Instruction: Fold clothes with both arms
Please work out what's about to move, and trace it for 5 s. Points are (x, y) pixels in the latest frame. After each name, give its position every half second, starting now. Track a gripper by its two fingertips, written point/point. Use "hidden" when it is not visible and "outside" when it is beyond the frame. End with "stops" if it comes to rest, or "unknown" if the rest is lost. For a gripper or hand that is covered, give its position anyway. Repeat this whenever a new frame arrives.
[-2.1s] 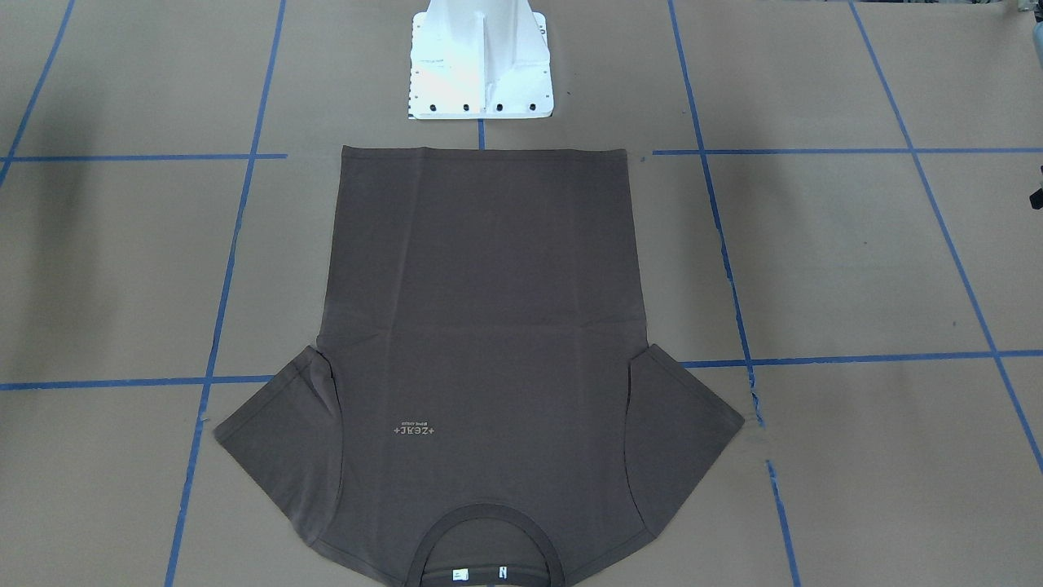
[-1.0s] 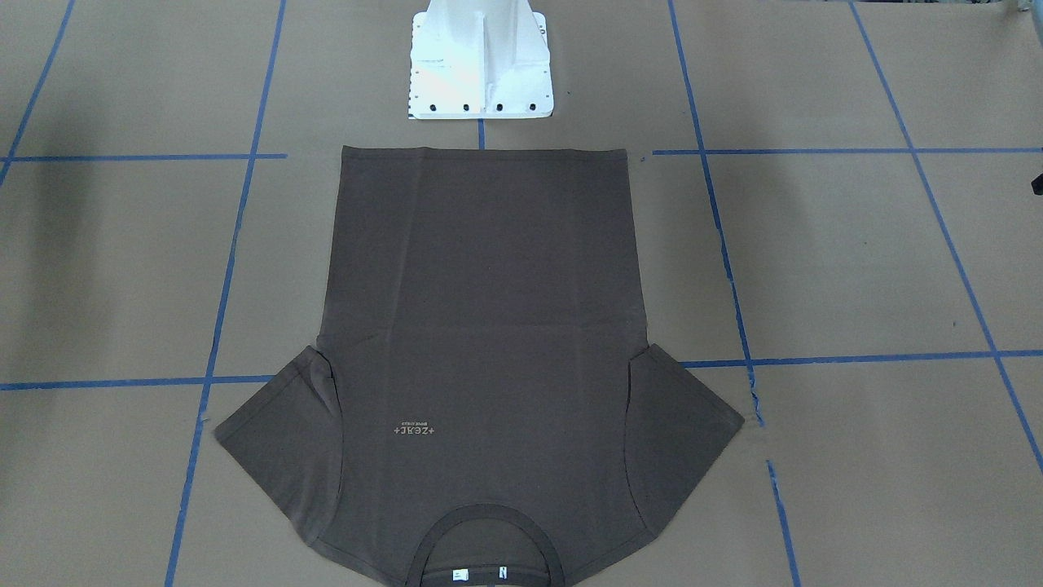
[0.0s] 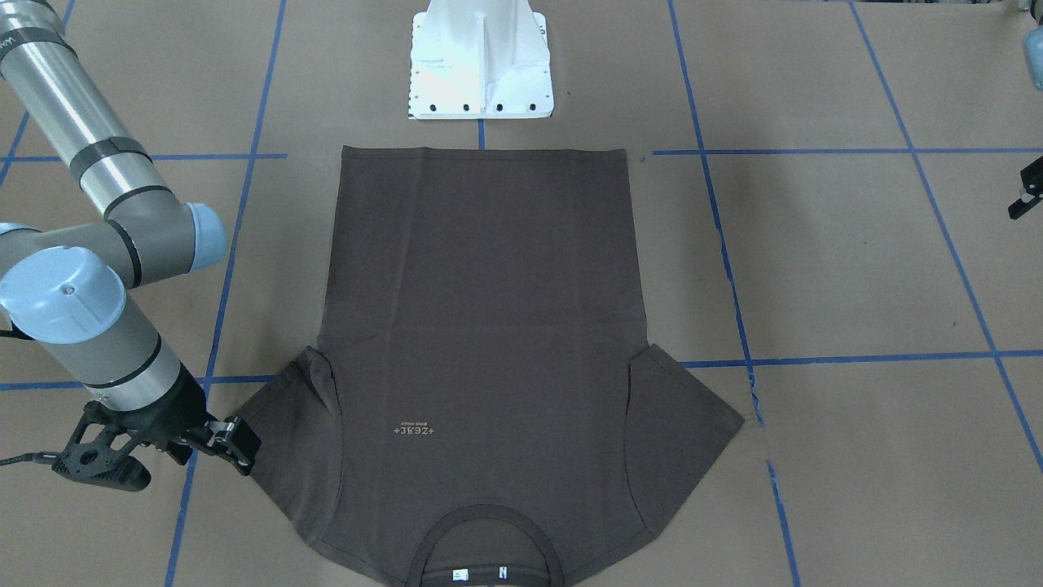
robot's left gripper: outside/(1012, 217) outside/(1012, 217) outside/(1009, 215) outside/(1008, 214) outside/(1008, 213) outside/(1007, 212) outside/(1006, 209) outside/(1005, 207) outside/(999, 220) (944, 323)/(880, 303) (832, 397)/(774, 392)
robot's right gripper: (248, 464)/(189, 456) (250, 465)/(196, 455) (242, 454)/(203, 446) (235, 449)/(203, 442) (237, 441)/(207, 436) (227, 437)/(226, 437) (279, 429)/(277, 429) (351, 435)/(350, 435) (371, 440)/(355, 437) (377, 411)/(318, 405) (310, 354)/(250, 351)

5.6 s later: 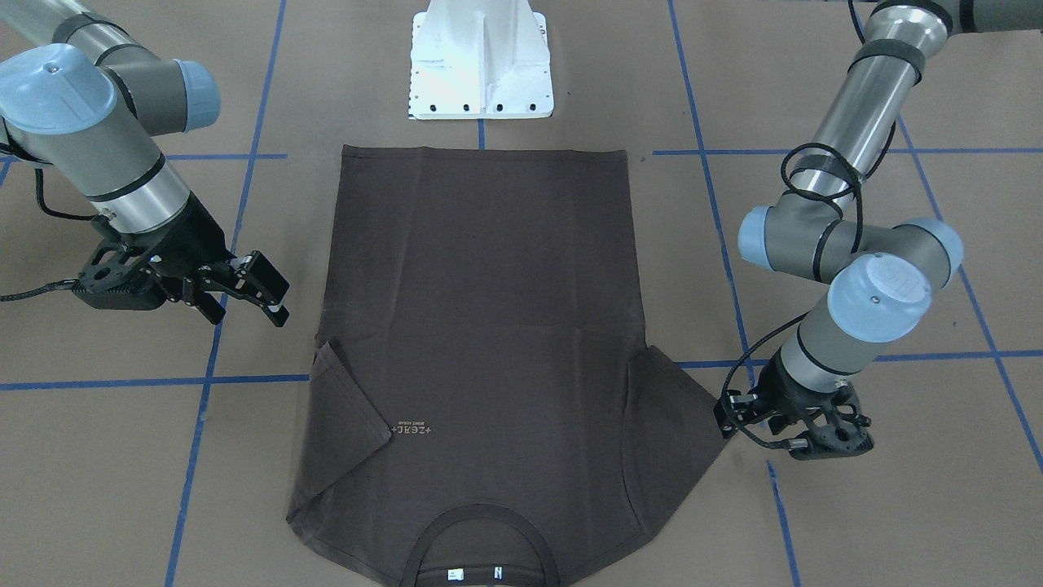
robot's left gripper: (772, 431)/(726, 434) (752, 423)/(715, 425) (751, 423)/(717, 425) (748, 425)/(718, 426) (739, 426)/(721, 427) (707, 433)/(706, 433) (634, 425)/(633, 425) (607, 422)/(605, 422) (601, 433)/(600, 433) (601, 413)/(570, 414) (620, 324)/(581, 319)
robot's right gripper: (284, 322)/(225, 321) (281, 320)/(223, 319) (281, 319)/(222, 318) (279, 319)/(220, 318) (276, 318)/(218, 317) (275, 319)/(216, 317) (275, 320)/(216, 317) (273, 321)/(215, 318) (272, 323)/(214, 319) (304, 308)/(249, 302) (382, 226)/(337, 214)

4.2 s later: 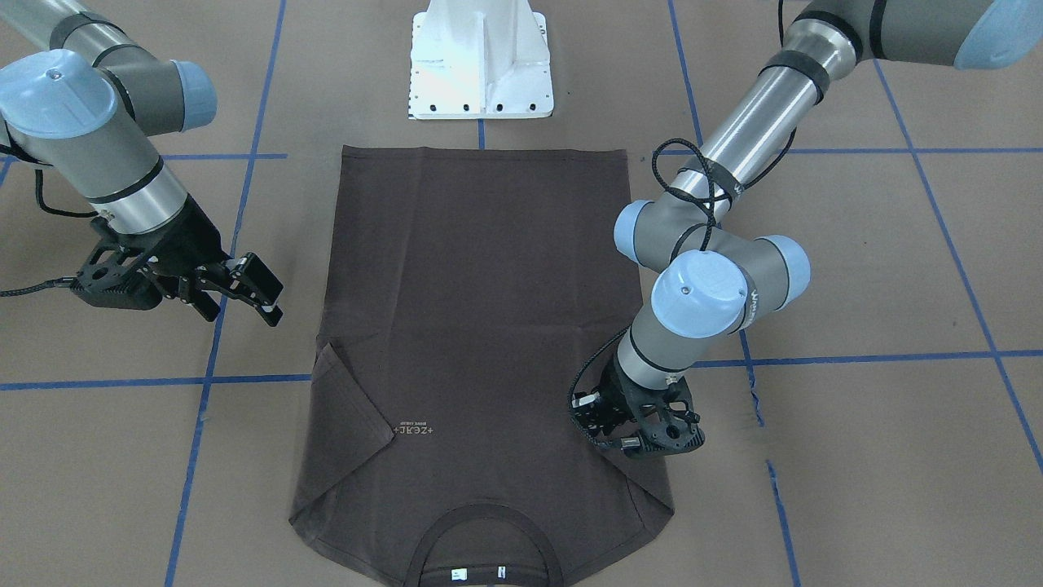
robot's left gripper: (598, 432)/(595, 432) (603, 371)/(564, 370) (635, 309)/(598, 303) (641, 306)/(604, 300) (637, 304)/(600, 298) (638, 305)/(600, 300) (637, 305)/(599, 299) (636, 299)/(597, 294) (639, 242)/(600, 240) (627, 189)/(591, 191) (628, 168)/(594, 173)
robot's right gripper: (277, 322)/(219, 318) (340, 276)/(290, 267) (395, 198)/(353, 183) (385, 177)/(350, 158) (374, 167)/(340, 148) (367, 161)/(336, 144) (360, 160)/(339, 148) (349, 150)/(348, 150) (348, 142)/(347, 141) (341, 136)/(341, 135) (341, 136)/(340, 135)

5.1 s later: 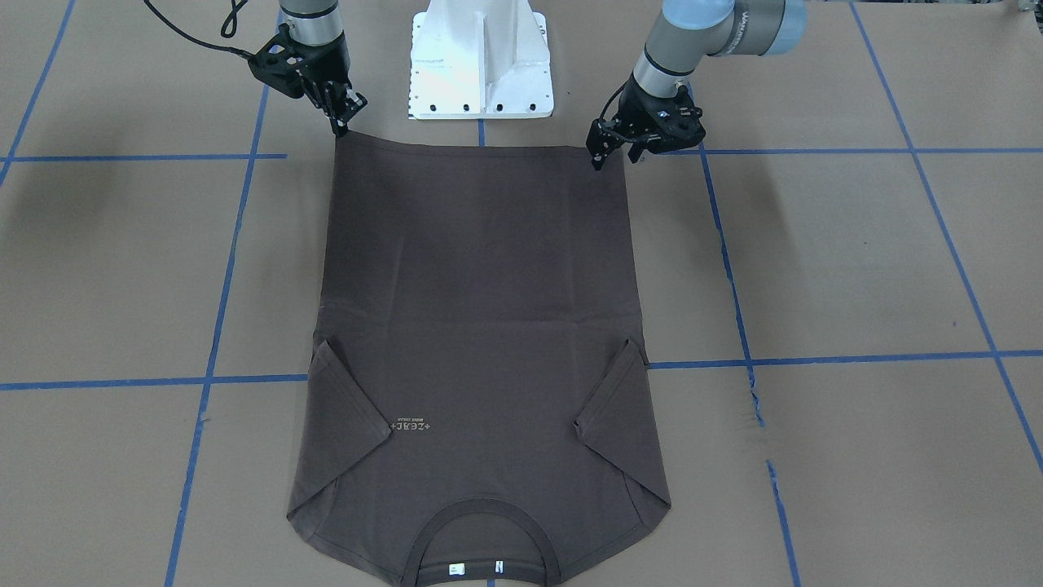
dark brown T-shirt: (479, 367) (479, 367) (479, 367) (479, 361) (480, 348) (481, 343) (482, 366) (483, 389) (484, 406) (484, 414) (484, 416)
robot's left gripper: (629, 164)/(595, 171) (628, 149)/(597, 157) (629, 150)/(603, 157) (620, 154)/(614, 156) (611, 137)/(611, 137) (605, 102)/(605, 102) (603, 190)/(602, 190) (650, 325)/(649, 325) (663, 404)/(662, 404) (675, 436)/(674, 436) (677, 445)/(675, 446)
robot's right gripper: (342, 135)/(341, 135) (343, 134)/(343, 134) (343, 135)/(342, 134) (341, 135)/(341, 135) (341, 132)/(341, 132) (341, 111)/(341, 110) (362, 181)/(361, 181) (327, 322)/(326, 322) (316, 419)/(315, 418) (302, 455)/(301, 454) (298, 461)/(297, 461)

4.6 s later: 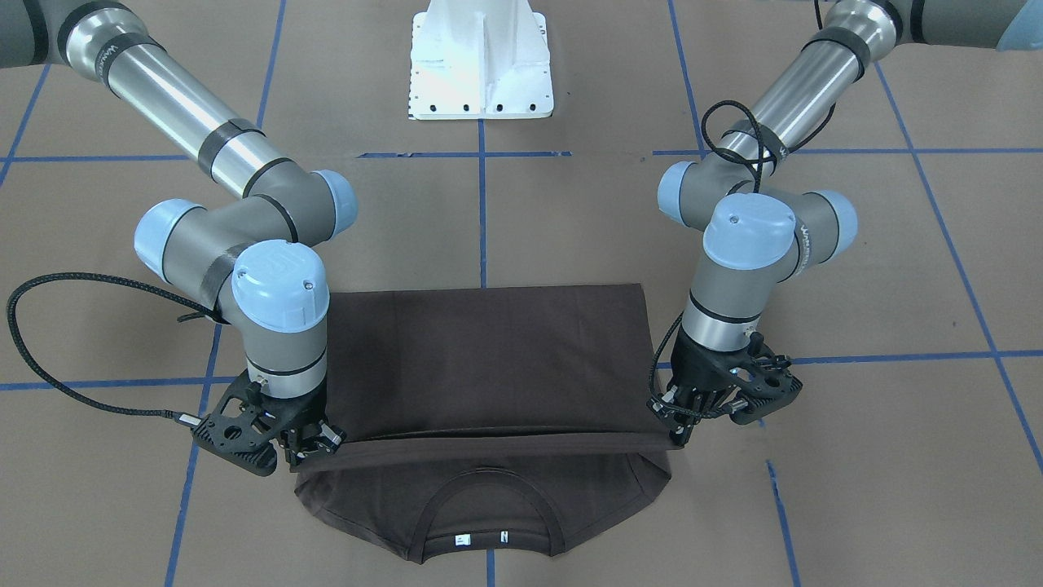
dark brown T-shirt: (484, 416) (484, 416) (484, 416) (484, 416) (484, 416) (484, 416) (481, 410) (451, 350) (421, 290) (399, 246) (399, 246)
robot's left gripper: (678, 441)/(677, 441) (678, 445)/(673, 447) (693, 440)/(674, 448) (704, 432)/(679, 442) (703, 430)/(677, 439) (701, 429)/(675, 438) (701, 429)/(675, 437) (686, 423)/(660, 431) (616, 364)/(590, 366) (598, 310)/(572, 311) (595, 236)/(572, 238)
robot's right gripper: (299, 459)/(297, 458) (301, 461)/(298, 460) (317, 452)/(291, 441) (337, 332)/(305, 318) (349, 297)/(320, 280) (344, 310)/(315, 293) (337, 305)/(330, 301) (340, 241)/(340, 241) (335, 90)/(333, 89) (364, 76)/(326, 65) (375, 177)/(331, 167)

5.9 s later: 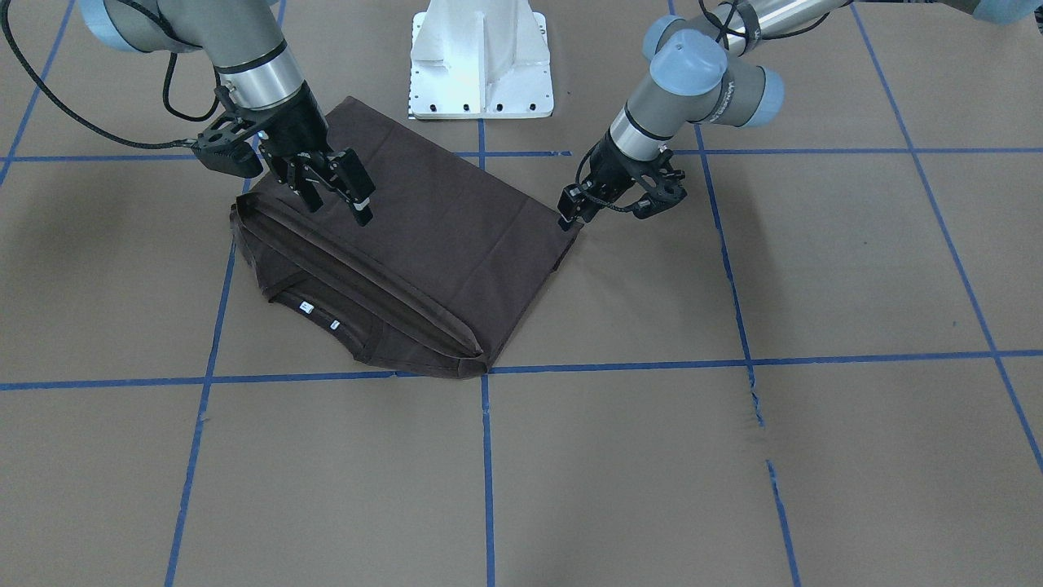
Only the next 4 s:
dark brown T-shirt: (399, 246) (406, 249) (412, 251) (421, 260) (442, 297) (464, 334) (474, 349) stops
robot's left gripper: (582, 222)/(562, 230) (583, 222)/(562, 230) (577, 228)/(571, 231) (598, 248)/(597, 248) (613, 333)/(612, 334) (602, 456)/(602, 456) (594, 482)/(585, 485) (616, 398)/(596, 396) (648, 387)/(601, 384)
robot's right gripper: (366, 223)/(320, 211) (367, 228)/(321, 215) (371, 228)/(325, 216) (372, 228)/(326, 216) (377, 228)/(330, 217) (386, 226)/(339, 218) (418, 221)/(372, 219) (454, 214)/(407, 213) (455, 219)/(402, 218)

